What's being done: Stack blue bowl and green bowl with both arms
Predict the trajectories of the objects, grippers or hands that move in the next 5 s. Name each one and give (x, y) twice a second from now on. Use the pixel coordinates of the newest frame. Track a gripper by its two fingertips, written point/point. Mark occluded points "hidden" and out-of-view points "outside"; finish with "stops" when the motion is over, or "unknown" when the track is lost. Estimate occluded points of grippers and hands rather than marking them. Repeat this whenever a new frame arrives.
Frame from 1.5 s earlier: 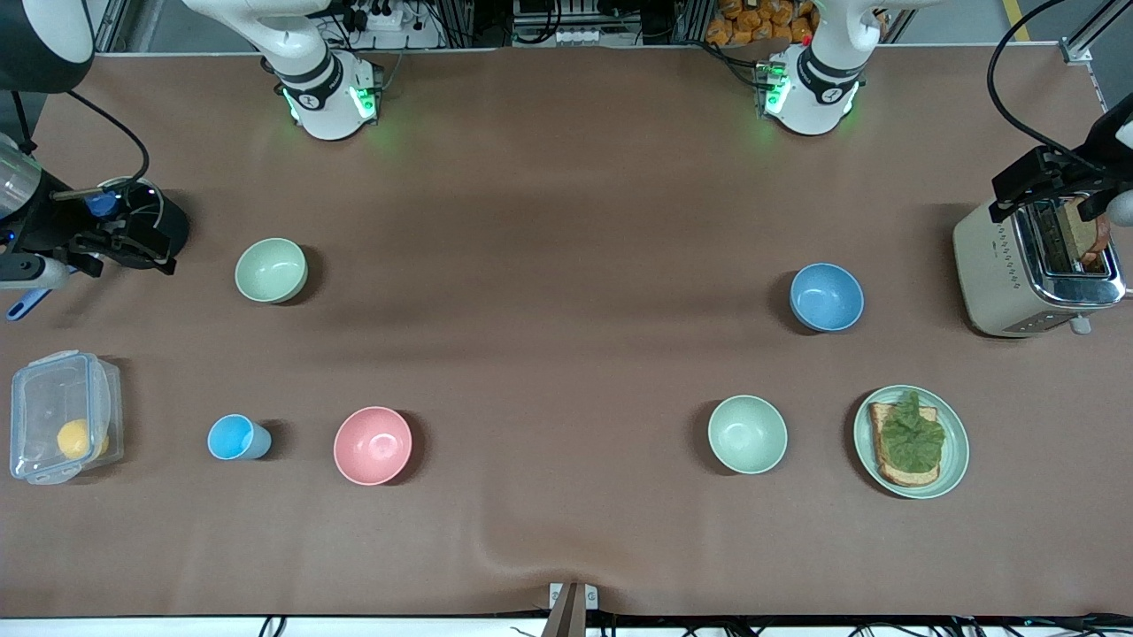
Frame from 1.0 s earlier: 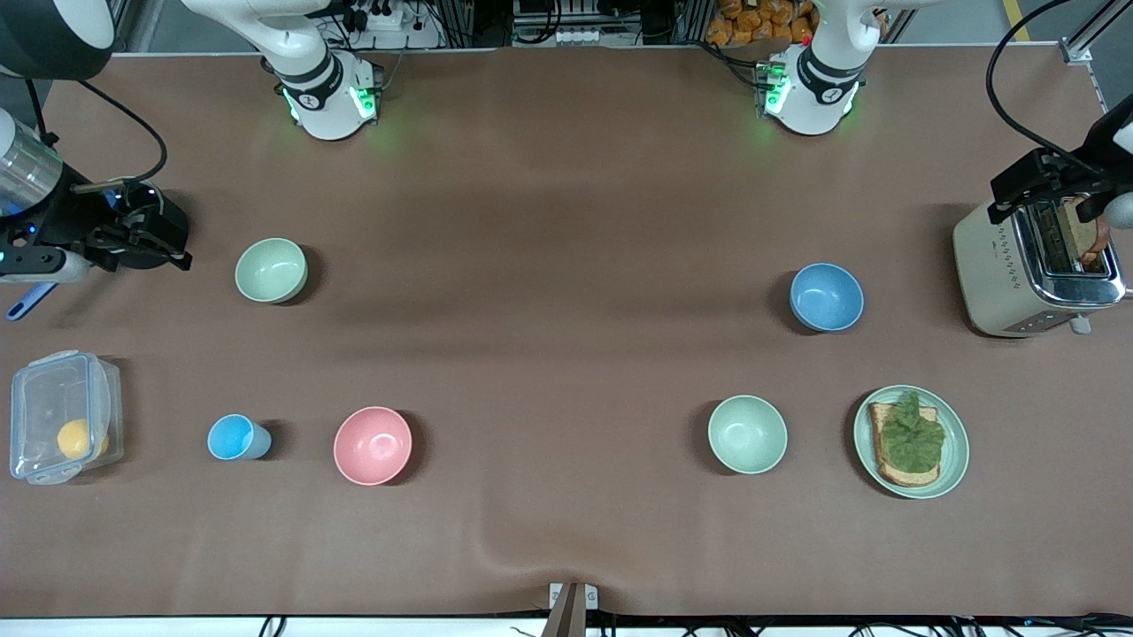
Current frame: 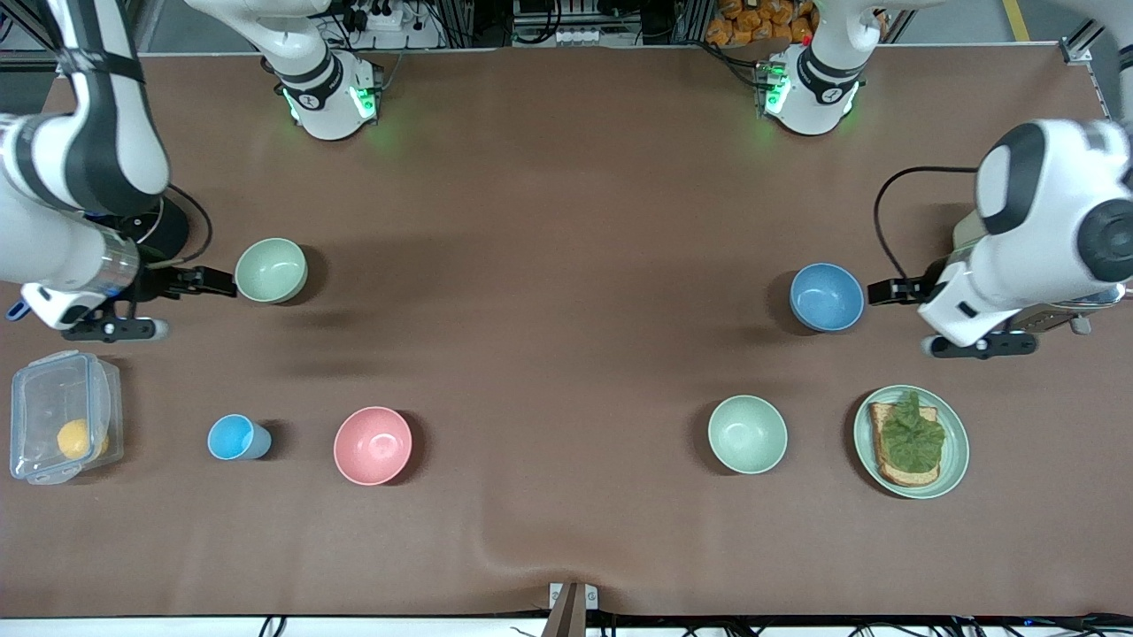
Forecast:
green bowl: (271, 271) (271, 271) (271, 271) (271, 271) (271, 271) (286, 276) (316, 285) (372, 287) (451, 282) (510, 289) (550, 291)
blue bowl: (827, 297) (827, 297) (827, 297) (826, 299) (823, 303) (822, 316) (823, 335) (818, 346) (811, 349) (811, 349) (802, 346)
robot's left gripper: (877, 301)/(936, 297) (846, 302)/(897, 299) (846, 302)/(893, 297) (843, 306)/(879, 302) (847, 306)/(859, 305) (854, 318)/(857, 318) (874, 341)/(878, 341) (856, 345)/(859, 345) (849, 347)/(853, 346) (850, 347)/(853, 346) (837, 343)/(840, 343)
robot's right gripper: (179, 294)/(232, 292) (206, 302)/(253, 292) (197, 300)/(241, 285) (214, 296)/(250, 283) (232, 291)/(250, 284) (245, 289)/(247, 288) (277, 296)/(279, 296) (341, 285)/(342, 285) (424, 271)/(426, 272) (487, 275)/(488, 276) (534, 276)/(536, 277)

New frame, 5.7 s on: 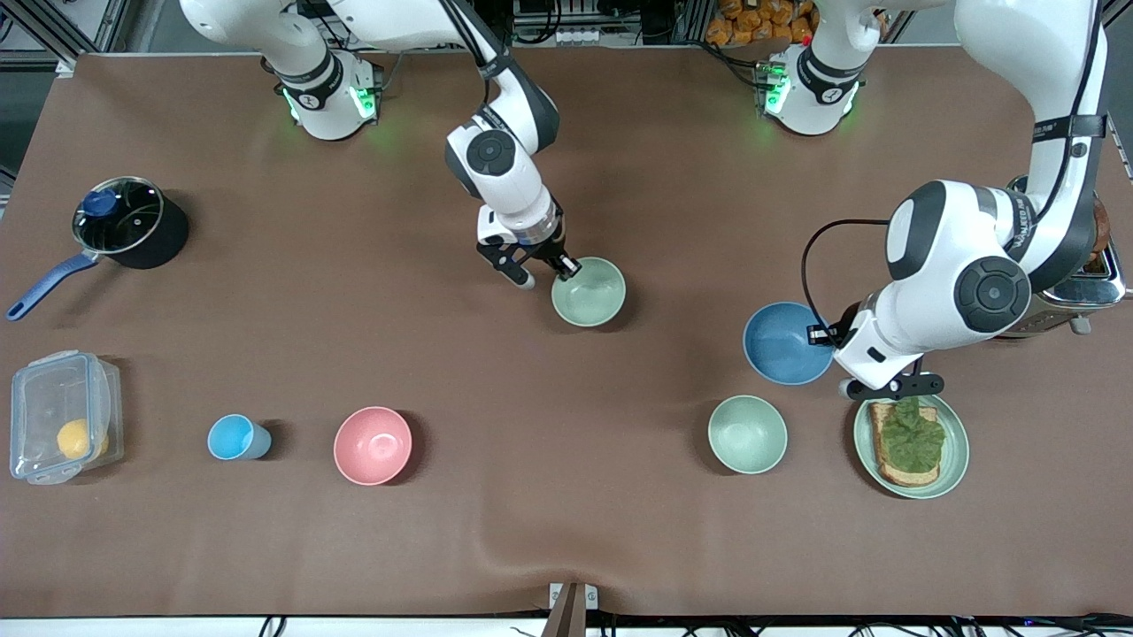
blue bowl: (788, 343) (772, 344) (761, 345) (744, 344) (715, 340) (683, 334) (650, 325) (625, 310) (610, 300) (604, 296) (602, 295)
robot's left gripper: (825, 341)/(828, 341) (806, 345)/(810, 344) (796, 344)/(799, 343) (776, 341)/(779, 340) (745, 334)/(748, 333) (721, 330)/(724, 330) (681, 317)/(684, 317) (651, 298)/(653, 298) (641, 293)/(643, 292) stops
robot's right gripper: (564, 277)/(566, 278) (576, 277)/(577, 278) (573, 279)/(581, 285) (559, 267)/(588, 293) (539, 281)/(556, 320) (549, 285)/(562, 324) stops

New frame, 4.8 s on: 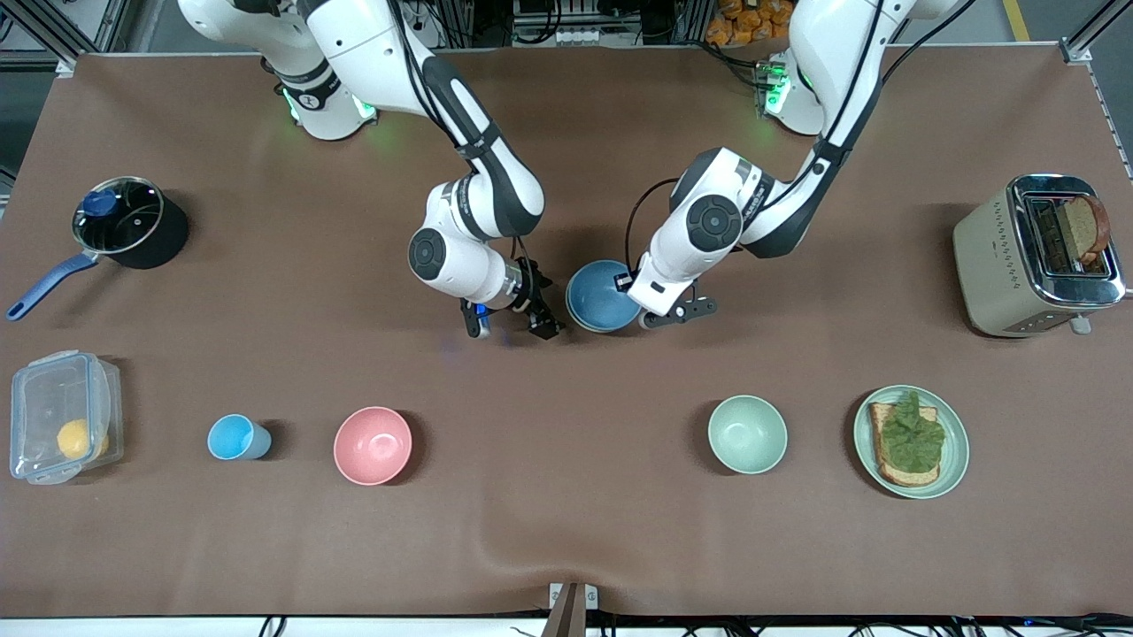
robot's left gripper: (636, 289)/(638, 289) (629, 287)/(632, 286) (629, 286)/(632, 286) (619, 291)/(642, 285) (618, 305)/(663, 293) (697, 309)/(746, 292) (801, 294)/(858, 274) (870, 284)/(931, 263) (925, 274)/(994, 263) (950, 271)/(1022, 263) (956, 259)/(1029, 251)
robot's right gripper: (549, 286)/(561, 326) (549, 286)/(561, 326) (549, 286)/(561, 325) (549, 286)/(561, 325) (548, 286)/(560, 325) (529, 283)/(544, 323) (497, 276)/(517, 316) (426, 266)/(452, 307) (319, 258)/(356, 296) (216, 267)/(260, 296) (144, 251)/(192, 275)

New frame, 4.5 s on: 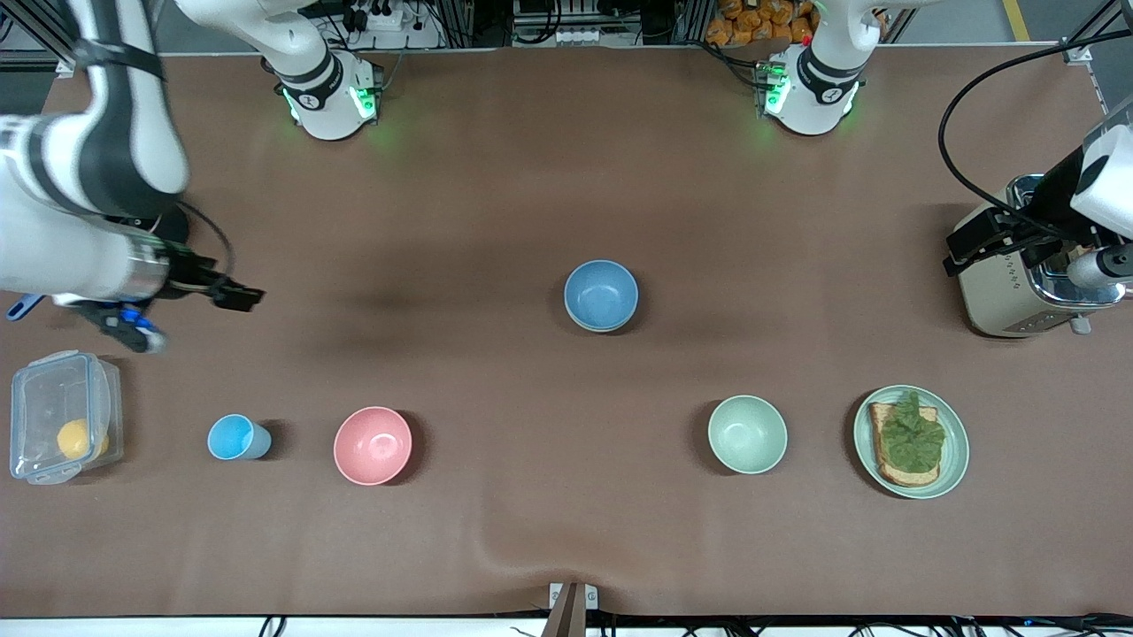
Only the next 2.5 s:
robot's left gripper: (950, 271)/(1022, 263) (956, 259)/(1029, 251) (953, 251)/(1025, 242) (954, 243)/(1028, 235) stops
robot's right gripper: (216, 267)/(260, 296) (144, 251)/(192, 275) (117, 204)/(174, 222) stops

